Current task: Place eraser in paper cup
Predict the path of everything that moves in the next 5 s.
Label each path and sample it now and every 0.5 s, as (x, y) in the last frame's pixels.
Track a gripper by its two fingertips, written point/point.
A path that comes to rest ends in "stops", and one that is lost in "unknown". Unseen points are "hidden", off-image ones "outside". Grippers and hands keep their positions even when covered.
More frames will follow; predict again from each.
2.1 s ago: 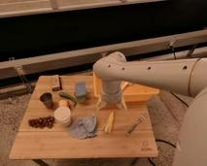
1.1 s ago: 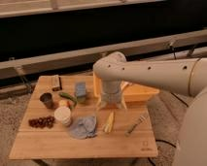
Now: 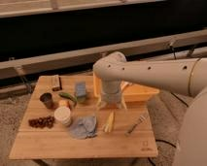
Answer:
robot's right gripper: (99, 109)/(124, 110) (93, 107)/(118, 107) (72, 99)/(95, 96) (56, 91)/(79, 87) (46, 88)/(68, 82) (46, 88)/(68, 82) (48, 86)/(69, 81) (48, 85)/(67, 80) (46, 84)/(65, 80) (45, 85)/(64, 81) (45, 85)/(63, 80)

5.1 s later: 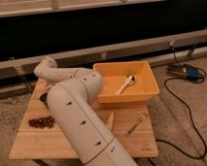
whiteboard eraser: hidden hidden hidden (57, 78) (59, 76) (58, 89) (58, 103) (59, 112) (60, 116) (61, 116) (64, 114)
robot's right gripper: (45, 85)/(63, 80) (50, 85)/(60, 82) (56, 85)/(57, 84) (55, 75)/(56, 74) (58, 73)/(59, 72) (55, 86)/(57, 85) (57, 97)/(58, 97) (58, 108)/(59, 108) (58, 113)/(60, 113) (60, 114)/(62, 113) (59, 114)/(71, 110)

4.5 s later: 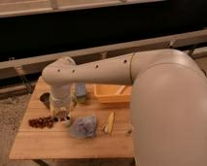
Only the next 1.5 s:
whiteboard eraser: (61, 116) (64, 114) (65, 113) (63, 107)
robot's right gripper: (60, 114)/(62, 113) (59, 114)/(71, 110) (52, 114)/(76, 106) (50, 114)/(74, 105)

